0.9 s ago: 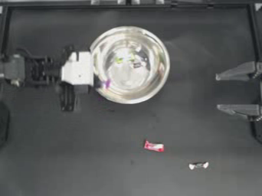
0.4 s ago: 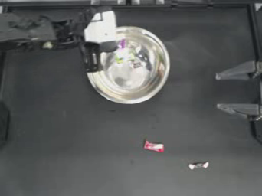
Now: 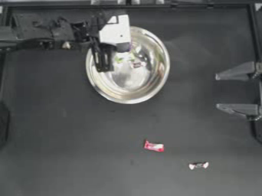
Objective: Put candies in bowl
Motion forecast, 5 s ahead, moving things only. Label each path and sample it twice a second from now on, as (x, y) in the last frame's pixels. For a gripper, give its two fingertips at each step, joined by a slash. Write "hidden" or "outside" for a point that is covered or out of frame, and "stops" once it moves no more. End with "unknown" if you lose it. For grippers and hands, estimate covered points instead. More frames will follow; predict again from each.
purple wrapped candy: (124, 47) (119, 71) (117, 73) stops
left gripper: (125, 45)/(125, 49) (126, 36)/(129, 62) (111, 38)/(113, 68) (93, 52)/(97, 84) (75, 86)/(74, 118) (65, 82)/(63, 114) (59, 82)/(58, 113) (59, 83)/(58, 114) (58, 83)/(58, 114) stops
right gripper: (216, 77)/(217, 106) (216, 77)/(217, 106) (218, 77)/(218, 106) (219, 77)/(219, 106) (218, 77)/(219, 106) (216, 84)/(219, 113) (209, 87)/(213, 114) (211, 100)/(213, 127) (208, 125)/(209, 151) (200, 139)/(199, 164) (195, 151)/(195, 173)

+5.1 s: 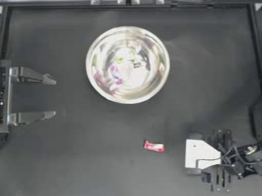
black candy with white twisted ends: hidden hidden hidden hidden hidden (173, 120) (159, 75) (141, 50) (132, 69) (129, 75) (129, 76)
right gripper: (194, 152)/(194, 174) (195, 156)/(194, 173) (195, 160)/(195, 171) (191, 158)/(191, 162) (182, 145)/(182, 149) (171, 118)/(170, 122) (157, 73)/(156, 77) (140, 48)/(138, 52) (133, 44)/(127, 66) (131, 44)/(125, 65) (154, 55)/(150, 78)

